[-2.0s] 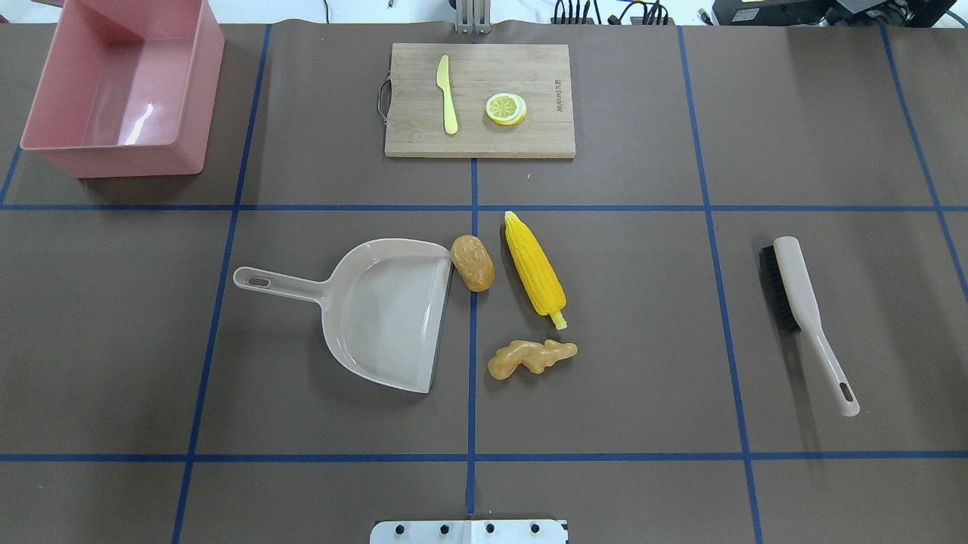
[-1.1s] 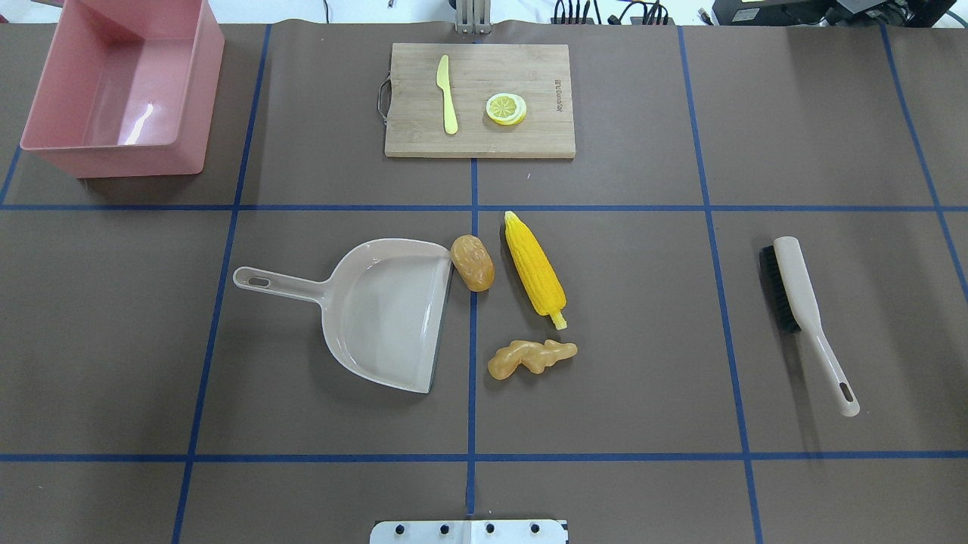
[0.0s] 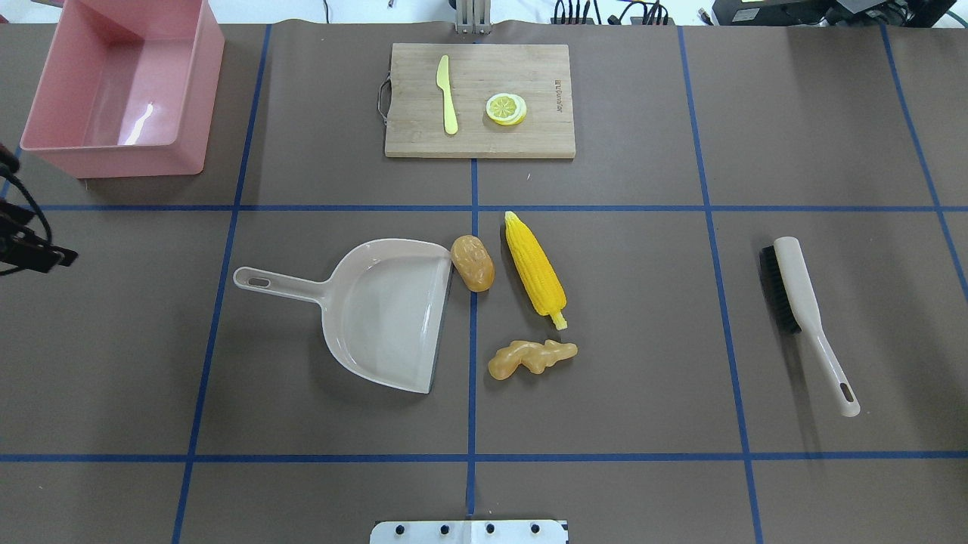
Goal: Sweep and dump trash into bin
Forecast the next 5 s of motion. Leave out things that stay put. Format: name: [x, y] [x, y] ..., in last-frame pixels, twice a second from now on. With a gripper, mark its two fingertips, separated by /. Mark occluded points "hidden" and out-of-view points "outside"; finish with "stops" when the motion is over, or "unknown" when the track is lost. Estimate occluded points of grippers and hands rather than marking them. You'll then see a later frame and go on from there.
beige hand brush with black bristles: [805, 314] [805, 314] [805, 314] [805, 314] [805, 314] [805, 314] [806, 313] [796, 303] [763, 268] [694, 247] [624, 251]
robot's left gripper: [35, 223]/[73, 260] [148, 258]/[170, 309] [231, 296]/[226, 360] [256, 296]/[240, 358] [262, 271]/[249, 331] [276, 258]/[265, 317] [272, 264]/[262, 323] [275, 264]/[264, 322] [278, 265]/[268, 322] stops
robot's right gripper: outside [965, 236]/outside [843, 308]/[912, 312] [813, 353]/[877, 353] [801, 378]/[862, 371] [801, 380]/[853, 374] [815, 375]/[837, 372] [813, 371]/[831, 368] [769, 330]/[788, 328] [706, 309]/[724, 304] [628, 301]/[645, 295]

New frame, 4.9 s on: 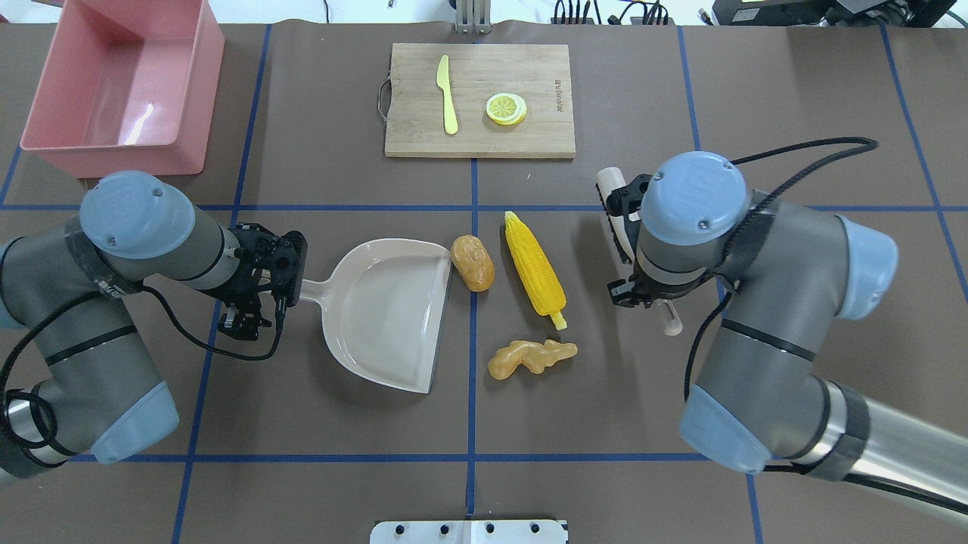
beige hand brush with black bristles: [635, 245] [580, 277] [519, 303] [470, 316] [438, 314] [494, 290] [563, 294] [637, 323] [589, 375] [545, 372] [508, 341]
brown potato: [472, 263] [472, 263] [442, 269] [404, 275] [397, 275] stops
yellow corn cob: [535, 269] [530, 270] [485, 281] [452, 290] [451, 293] [488, 303] [507, 308] [508, 308] [508, 308] [501, 305] [475, 293]
tan ginger root: [531, 358] [531, 358] [529, 362] hidden hidden [531, 361] [531, 361] [531, 361] [528, 362] [501, 367] [482, 358]
robot's right gripper: [644, 302]/[661, 297] [587, 326]/[603, 321] [531, 364]/[547, 358] [481, 378]/[498, 373] [440, 379]/[458, 376] [467, 352]/[487, 349] [588, 347]/[608, 343] [641, 380]/[661, 377] [583, 442]/[601, 441] [536, 437]/[554, 437] [495, 399]/[512, 400]

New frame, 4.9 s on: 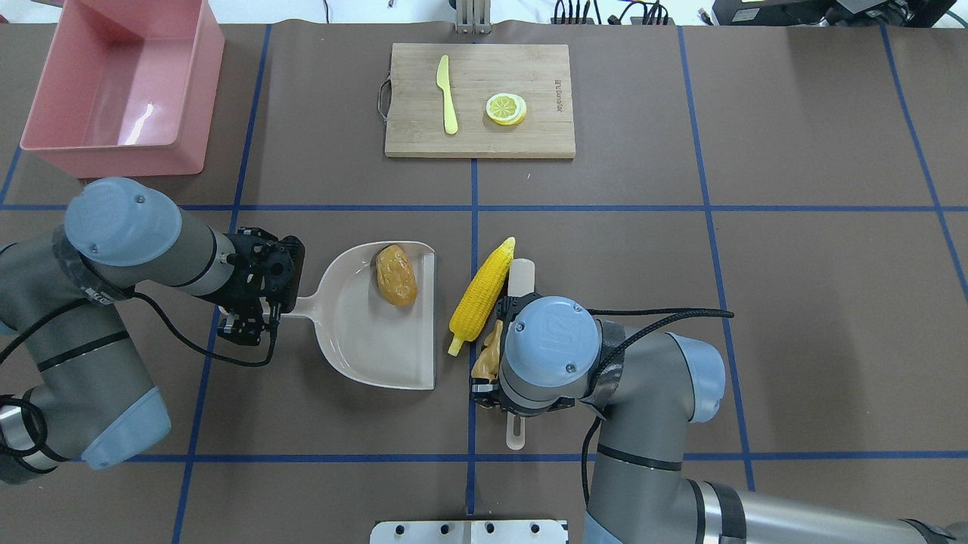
beige dustpan: [361, 314] [361, 314] [354, 313] [342, 314] stops
beige hand brush with black bristles: [516, 345] [478, 325] [447, 320] [413, 328] [391, 328] [379, 327] [383, 334] [412, 343] [445, 350] [485, 346] [479, 342]
brown potato: [396, 275] [395, 275] [384, 275] [349, 280] [339, 285] stops
yellow corn cob: [481, 295] [449, 284] [423, 276] [390, 277] [375, 280] [369, 281] [395, 291] [411, 299] stops
tan ginger root: [489, 360] [456, 350] [426, 344] [390, 348] hidden hidden hidden [392, 361] stops
robot's left gripper: [284, 273]/[273, 328] [283, 274]/[272, 328] [282, 275]/[272, 329] [282, 274]/[271, 328] [281, 275]/[271, 328] [281, 275]/[270, 328] [280, 275]/[270, 328] [275, 277]/[264, 330] [275, 277]/[265, 330] [272, 275]/[262, 329] [258, 281]/[252, 330]
robot's right gripper: [503, 405]/[520, 406] [462, 382]/[479, 384] [424, 379]/[440, 382] [384, 387]/[401, 391] [353, 388]/[370, 393] [339, 385]/[356, 392] [336, 392]/[353, 401] [368, 401]/[386, 409] [415, 413]/[434, 419] [473, 410]/[492, 410] [480, 401]/[498, 399]

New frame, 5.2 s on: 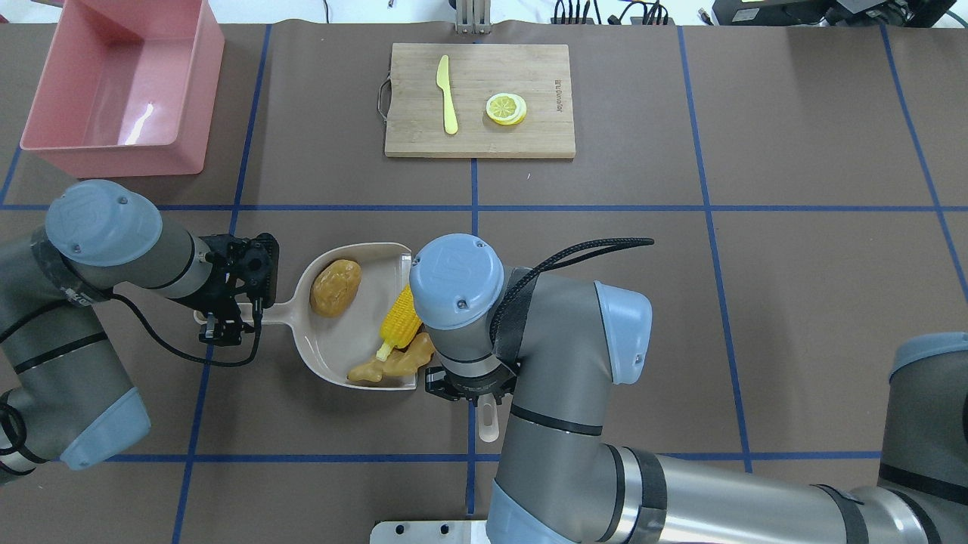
beige dustpan: [337, 314] [337, 313] [336, 312] [336, 311] [336, 311] [336, 305] [337, 301] [344, 293] [351, 281] [335, 226] [271, 162]
beige hand brush with black bristles: [476, 340] [450, 347] [423, 353] [400, 359] [388, 364] [413, 344] [527, 282] [644, 219] [717, 211] [806, 233] [871, 265]
brown potato: [336, 289] [337, 286] [338, 284] [339, 283] [339, 283] [334, 278] [331, 273] [339, 266] [346, 256] [324, 202] [255, 142]
yellow corn cob: [414, 301] [400, 297] [386, 293] [375, 290] [374, 289] [370, 284] [369, 278] [377, 271] [384, 259] [365, 202] [298, 137]
tan ginger root: [392, 361] [380, 360] [367, 359] [358, 357] [354, 352] [360, 341] [360, 337] [370, 328] [380, 316] [367, 262] [311, 198]
robot's left gripper: [256, 285]/[252, 329] [256, 292]/[255, 323] [256, 301]/[256, 316] [256, 305]/[256, 314] [256, 307]/[256, 313] [257, 311]/[257, 313] [254, 306]/[254, 307] [265, 298]/[265, 300] [272, 296]/[272, 297] [249, 246]/[250, 247] [183, 193]/[183, 194]
robot's right gripper: [477, 401]/[495, 399] [478, 401]/[496, 399] [429, 409]/[445, 408] [387, 428]/[405, 428] [373, 433]/[392, 434] [398, 417]/[419, 418] [519, 361]/[541, 361] [644, 295]/[665, 294] [719, 288]/[740, 286] [823, 308]/[843, 304] [892, 335]/[910, 332]

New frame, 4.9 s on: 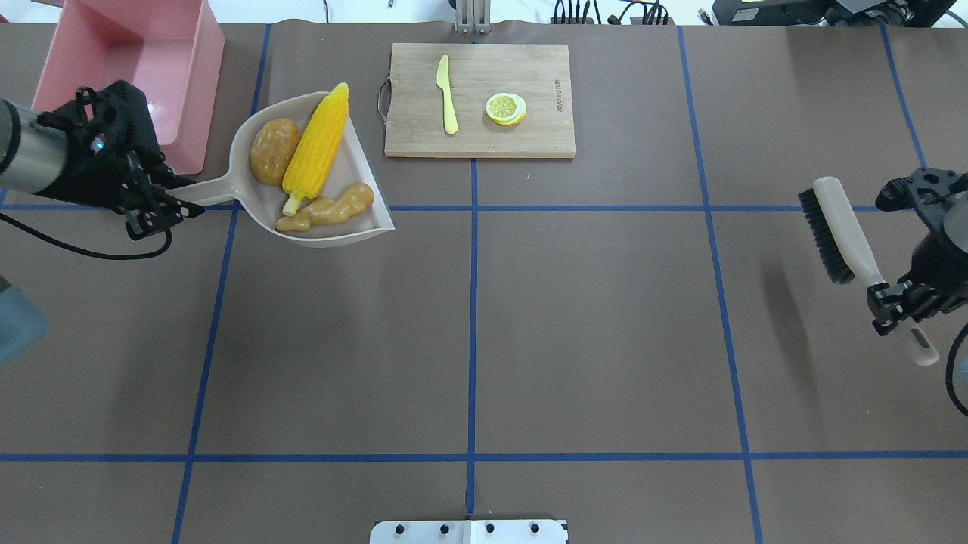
beige dustpan: [289, 172] [197, 121] [122, 86] [48, 52] [11, 28] [14, 24] [35, 28] [191, 95] [352, 261] [364, 287] [364, 286]
beige hand brush with black bristles: [859, 261] [920, 281] [929, 286] [933, 291] [931, 291] stops
brown potato: [274, 151] [178, 104] hidden hidden hidden [112, 39] [123, 41] hidden [127, 43] stops
yellow corn cob: [316, 147] [222, 95] [140, 62] [59, 29] [27, 10] [178, 67] [174, 85] stops
tan ginger root: [327, 210] [248, 150] [172, 114] [97, 79] [75, 57] [159, 118] [144, 136] [147, 134] [147, 134] hidden hidden
robot's left gripper: [198, 201]/[198, 202] [104, 159]/[104, 161] outside outside outside outside outside [106, 87]/[106, 88] [274, 239]/[274, 240] [285, 264]/[285, 265] [293, 248]/[292, 251]
robot's right gripper: [879, 331]/[898, 328] [944, 354]/[962, 351] [960, 360]/outside [960, 361]/outside [953, 356]/outside [946, 354]/outside [933, 352]/outside [930, 320]/outside outside outside outside

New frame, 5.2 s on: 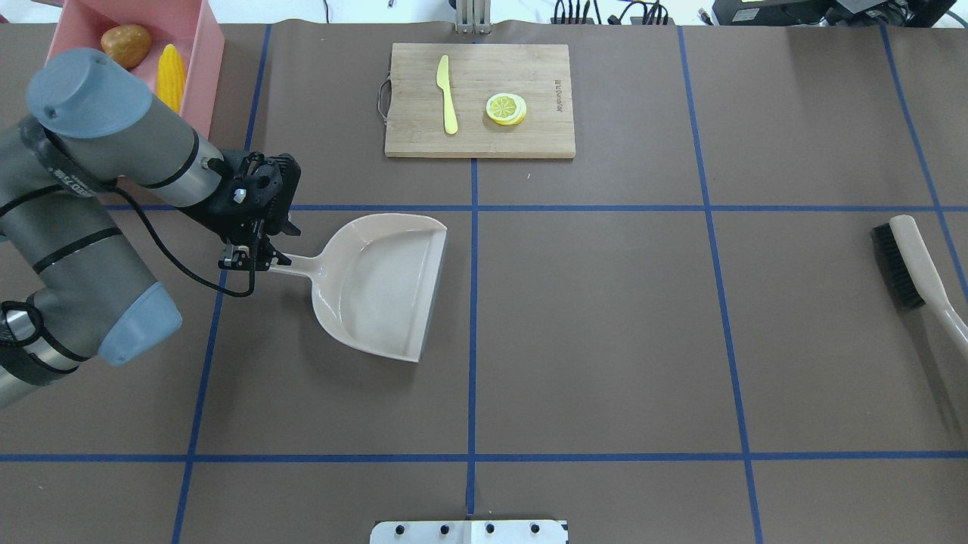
robot's left gripper: [295, 247]/[293, 255] [299, 222]/[281, 275] [170, 140]/[169, 198] outside outside outside outside outside outside outside outside

